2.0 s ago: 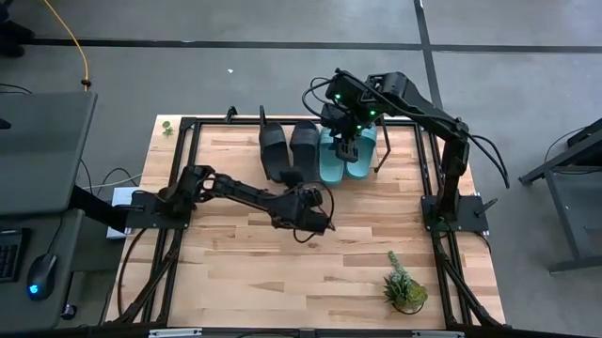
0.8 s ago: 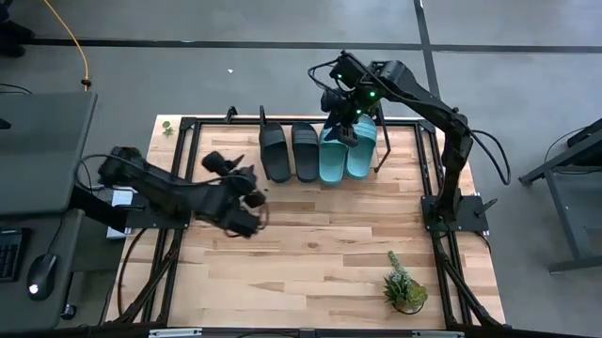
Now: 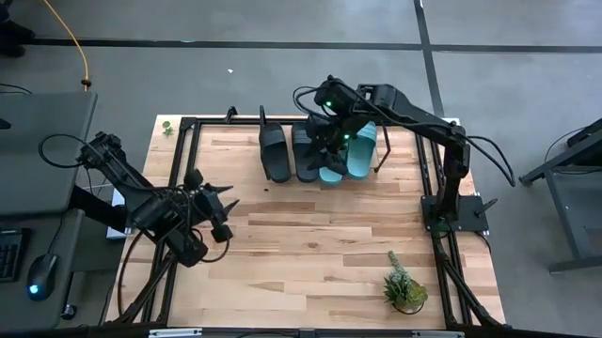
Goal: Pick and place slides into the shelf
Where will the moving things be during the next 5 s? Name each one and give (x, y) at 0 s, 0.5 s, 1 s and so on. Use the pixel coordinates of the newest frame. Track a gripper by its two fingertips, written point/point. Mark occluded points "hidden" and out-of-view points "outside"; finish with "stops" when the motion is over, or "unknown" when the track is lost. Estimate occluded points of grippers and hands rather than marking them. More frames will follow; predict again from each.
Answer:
robot's left gripper: (234, 187)/(240, 198) (242, 205)/(245, 217) (243, 204)/(245, 217) (244, 196)/(243, 209) (246, 187)/(245, 200) (239, 187)/(238, 199) (238, 188)/(237, 200) (238, 185)/(238, 198) (237, 186)/(237, 198) (228, 185)/(229, 196) (227, 187)/(227, 198)
robot's right gripper: (308, 170)/(306, 159) (301, 186)/(298, 175) (305, 193)/(301, 181) (306, 206)/(303, 193) (329, 203)/(327, 187) (354, 200)/(354, 183) (390, 191)/(386, 173) (397, 185)/(394, 169) (394, 185)/(393, 171) (386, 192)/(385, 180) (386, 191)/(386, 179)

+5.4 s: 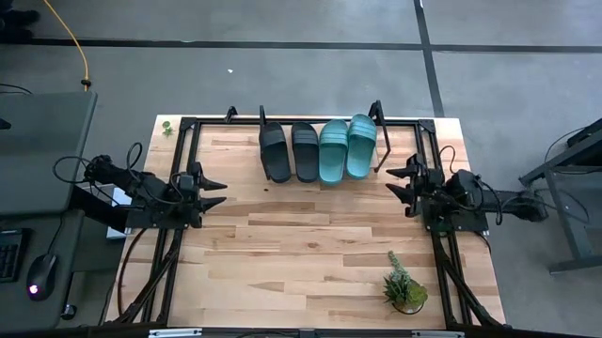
robot's left gripper: (228, 188)/(228, 199) (228, 188)/(227, 198) (234, 188)/(235, 197) (236, 182)/(236, 191) stops
robot's right gripper: (385, 183)/(385, 171) (384, 178)/(384, 167) (384, 177)/(384, 166) (384, 177)/(384, 166) (386, 178)/(386, 166) (382, 168)/(385, 158) (377, 176)/(380, 167) stops

